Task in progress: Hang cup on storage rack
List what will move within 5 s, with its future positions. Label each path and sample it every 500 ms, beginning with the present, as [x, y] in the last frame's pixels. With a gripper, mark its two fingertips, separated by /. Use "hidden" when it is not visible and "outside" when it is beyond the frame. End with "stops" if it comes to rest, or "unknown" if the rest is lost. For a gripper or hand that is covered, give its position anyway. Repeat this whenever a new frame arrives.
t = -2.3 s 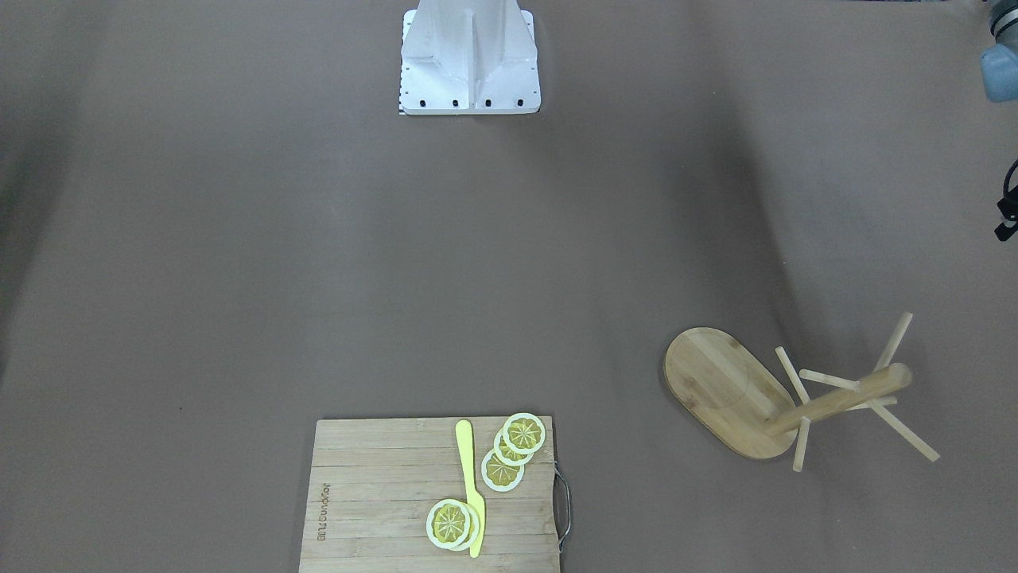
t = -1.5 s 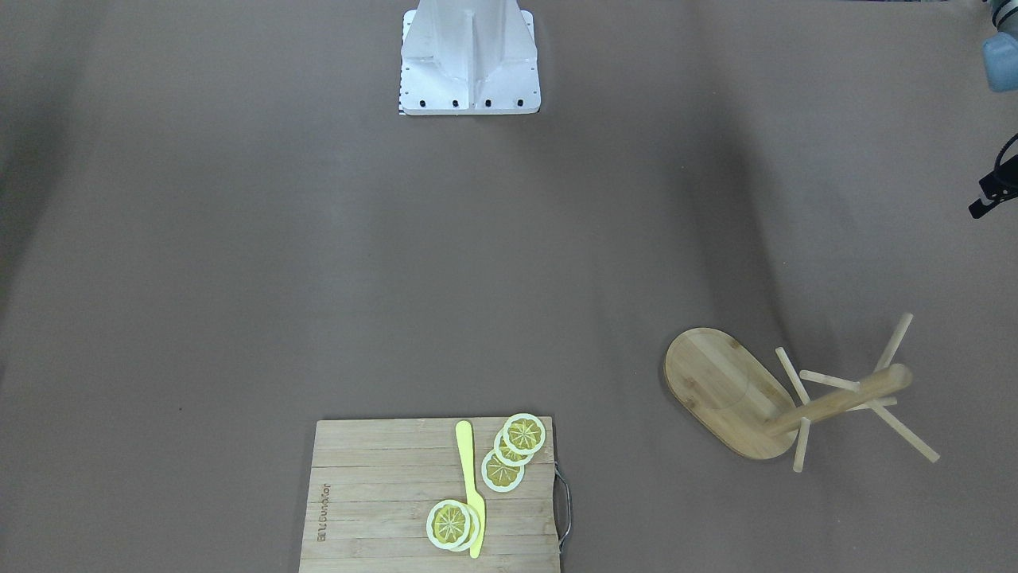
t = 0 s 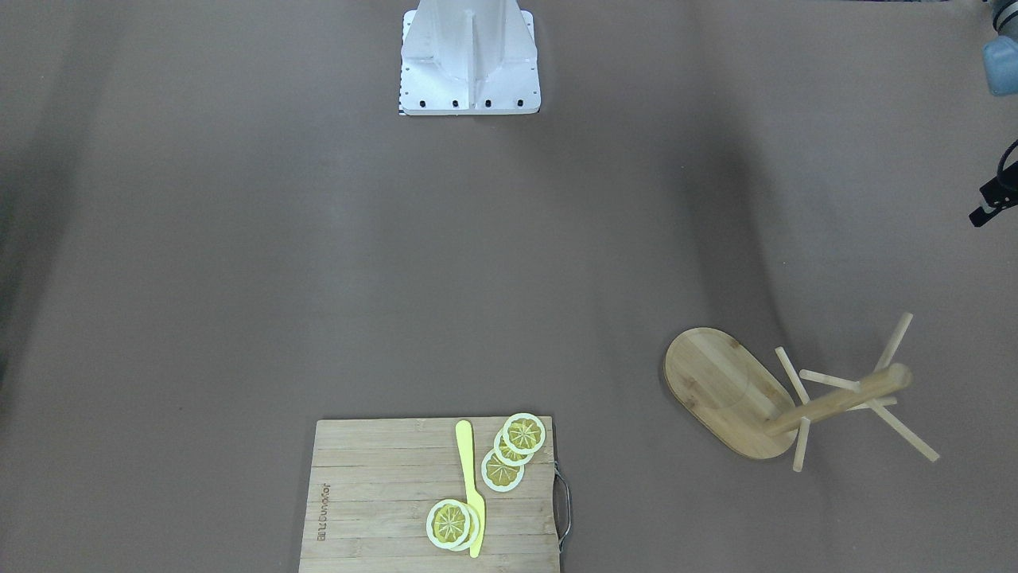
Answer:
blue mug with yellow interior: hidden hidden hidden hidden hidden [7, 418] [158, 358] [309, 297] [435, 246] [487, 224] [489, 222]
robot's right gripper: outside outside outside outside outside outside [70, 343]/[67, 343] [288, 279]/[285, 279] [437, 220]/[435, 220] [465, 205]/[463, 203] [474, 197]/[462, 188]

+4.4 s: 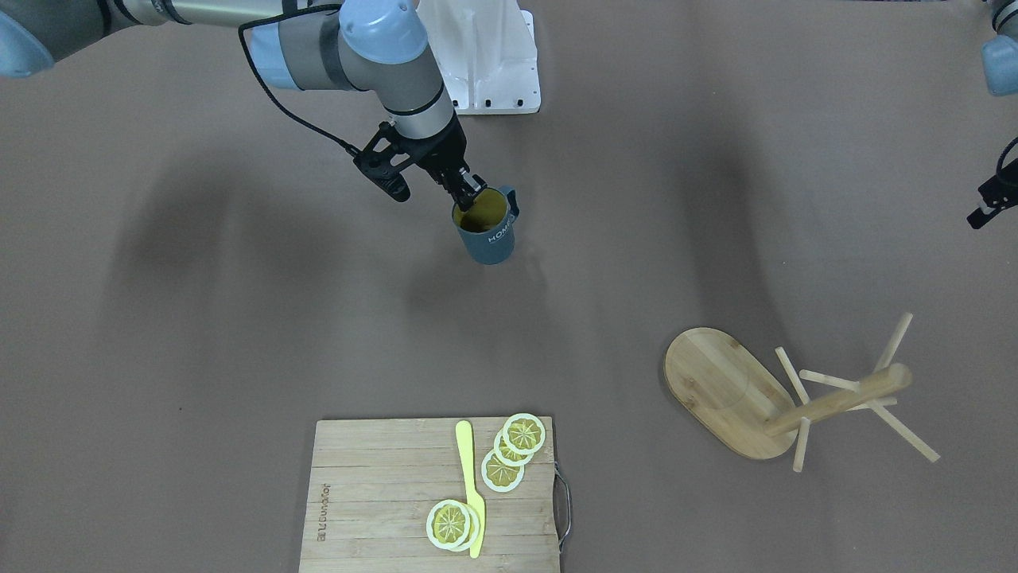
robot's left gripper: outside/[972, 227] outside/[972, 229] [949, 256]/[897, 241] [799, 237]/[747, 210] [644, 214]/[595, 183] [576, 185]/[531, 157] [549, 186]/[509, 154] [535, 191]/[497, 160] [533, 206]/[497, 179] [523, 214]/[492, 191] [508, 211]/[488, 196]
robot's right gripper: [464, 207]/[462, 205] [472, 198]/[464, 192] [429, 202]/[395, 177] [260, 246]/[214, 218] [97, 284]/[39, 264] outside outside stops

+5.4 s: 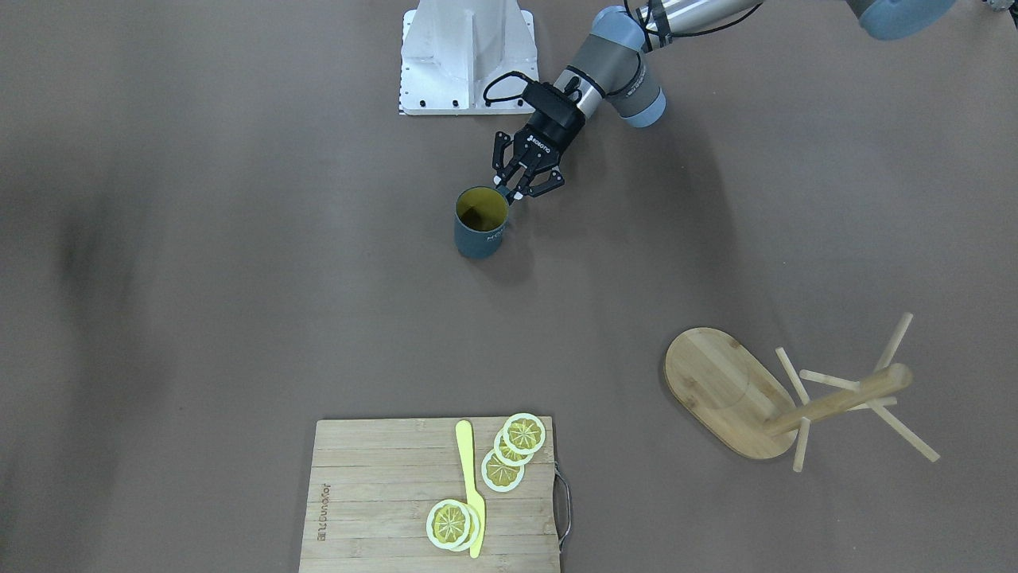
blue mug with yellow interior: [482, 223] [547, 270] [611, 316] [671, 354] [716, 364] [761, 375] [783, 380] [798, 383] stops
robot's left gripper: [502, 207]/[493, 200] [511, 217]/[501, 208] [571, 268]/[565, 260] [699, 331]/[706, 329] [770, 355]/[784, 359] [777, 338]/[792, 344] [796, 338]/[812, 344] [809, 347]/[824, 353] [817, 349]/[832, 355] [811, 341]/[841, 353] [842, 299]/[897, 311]

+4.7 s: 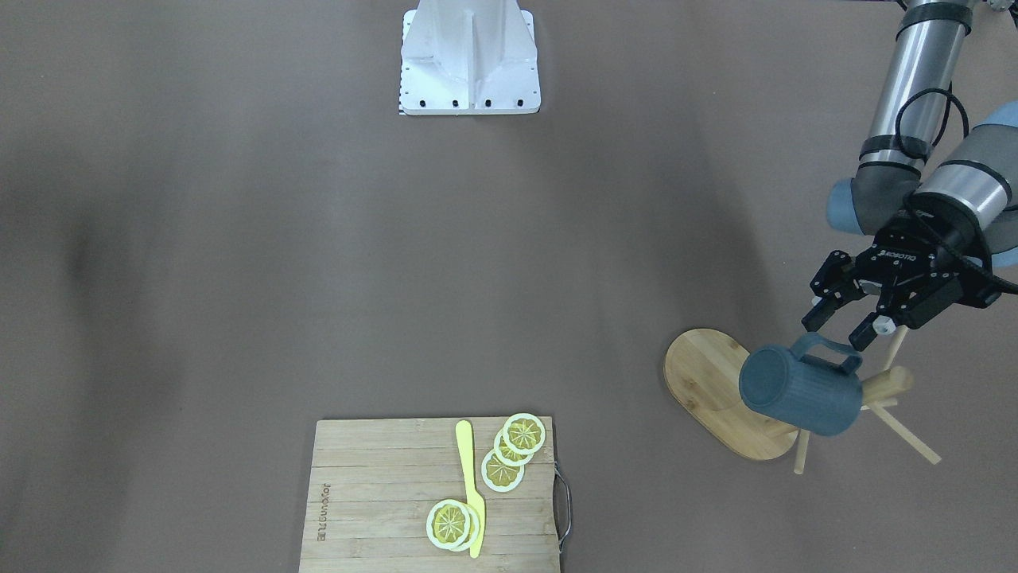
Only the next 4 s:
robot's left gripper: [807, 330]/[850, 345] [873, 281]/[938, 289] [938, 267]/[989, 253] [1003, 279]/[1005, 256] outside outside outside/[1016, 259] outside/[982, 217] outside/[1002, 211]

